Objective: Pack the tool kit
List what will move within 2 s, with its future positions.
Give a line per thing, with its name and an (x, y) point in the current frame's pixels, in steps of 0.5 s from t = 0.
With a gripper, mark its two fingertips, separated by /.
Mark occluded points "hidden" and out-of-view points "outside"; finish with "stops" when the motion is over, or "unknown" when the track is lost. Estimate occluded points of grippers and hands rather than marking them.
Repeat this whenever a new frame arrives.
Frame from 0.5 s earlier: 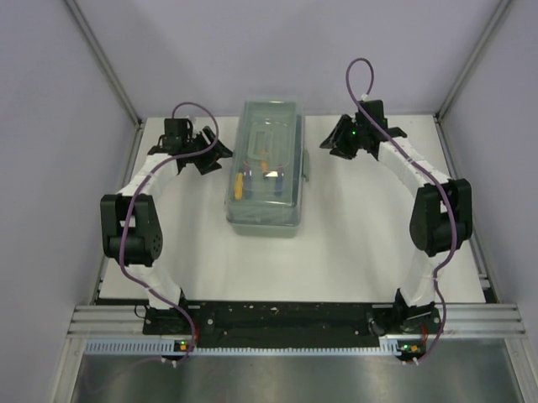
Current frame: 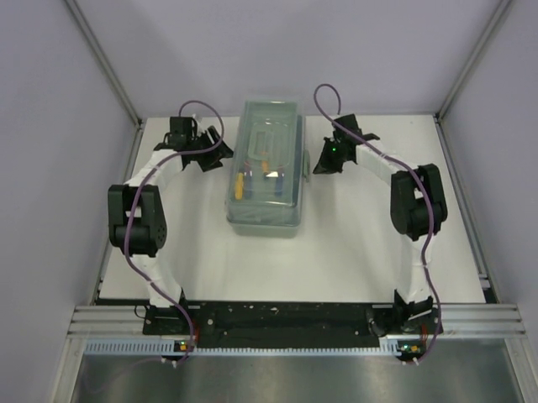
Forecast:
robot's left gripper: (223, 164)/(236, 155) (229, 159)/(239, 152) (213, 154)/(231, 141) (172, 144)/(196, 131) (168, 176)/(197, 168)
robot's right gripper: (314, 172)/(314, 172) (302, 172)/(302, 172) (330, 168)/(332, 170) (374, 150)/(396, 163) (392, 172)/(426, 173)

